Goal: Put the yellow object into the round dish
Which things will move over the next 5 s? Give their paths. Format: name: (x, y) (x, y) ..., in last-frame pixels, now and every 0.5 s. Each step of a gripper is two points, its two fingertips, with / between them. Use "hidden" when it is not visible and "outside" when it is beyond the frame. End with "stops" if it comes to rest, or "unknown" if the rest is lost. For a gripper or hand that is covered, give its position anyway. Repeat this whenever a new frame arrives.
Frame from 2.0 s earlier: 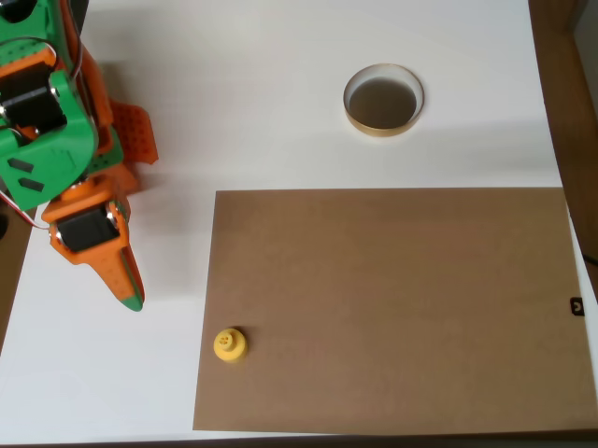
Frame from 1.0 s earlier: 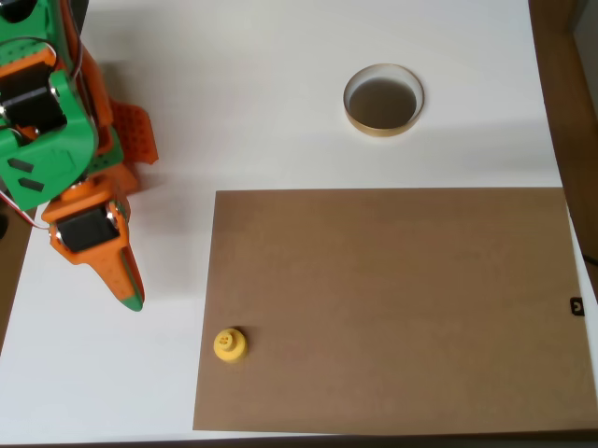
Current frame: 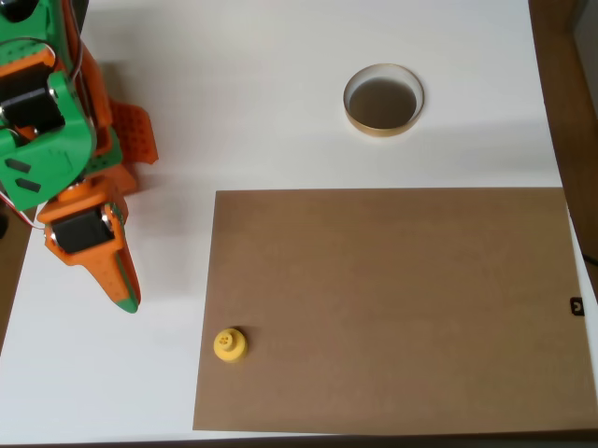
gripper: (137, 310)/(137, 310) (137, 309)/(137, 309) (134, 310)/(134, 310) (123, 318)/(120, 334) (153, 298)/(169, 321) (195, 290)/(229, 321) (205, 307)/(242, 350) (207, 320)/(242, 362) (217, 335)/(245, 369) (223, 335)/(246, 361) (223, 336)/(235, 350)

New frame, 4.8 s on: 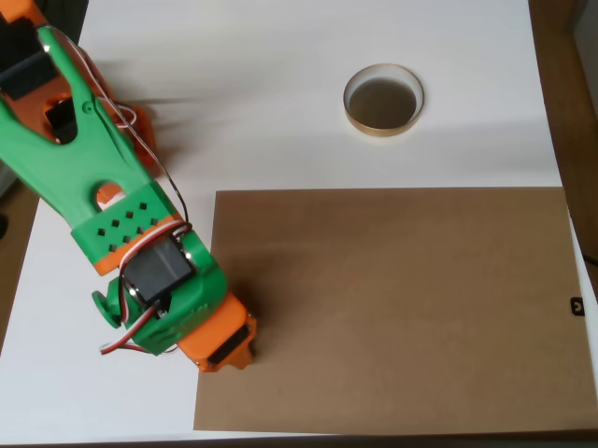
small yellow peg: hidden hidden (260, 274) (306, 190) (337, 131) (360, 102) (375, 80) (379, 73) (383, 87) (385, 98) (386, 97)
gripper: (224, 338)/(237, 353) (222, 325)/(235, 339) (252, 271)/(270, 280) (298, 195)/(318, 196) (324, 135)/(344, 132) (348, 109)/(366, 104) (365, 93)/(382, 87) (368, 86)/(384, 80) (371, 101)/(388, 95) (369, 98)/(408, 84) (365, 124)/(412, 108)

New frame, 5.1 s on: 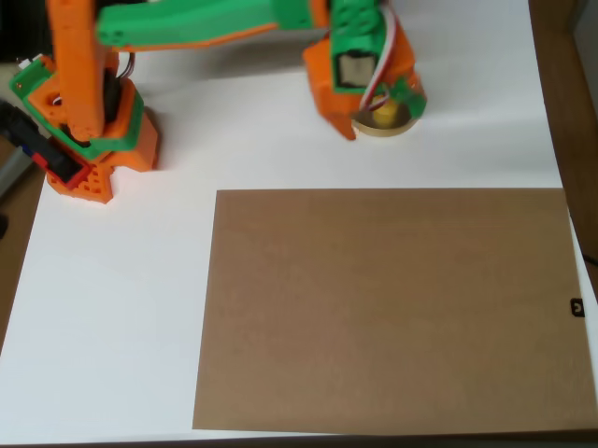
gripper: (358, 138)/(408, 123) (274, 243)/(325, 243) (198, 319)/(225, 340) (148, 328)/(157, 352) (142, 308)/(146, 329) (130, 310)/(130, 331) (132, 306)/(132, 306) (131, 306)/(131, 307) (121, 310)/(121, 310) stops

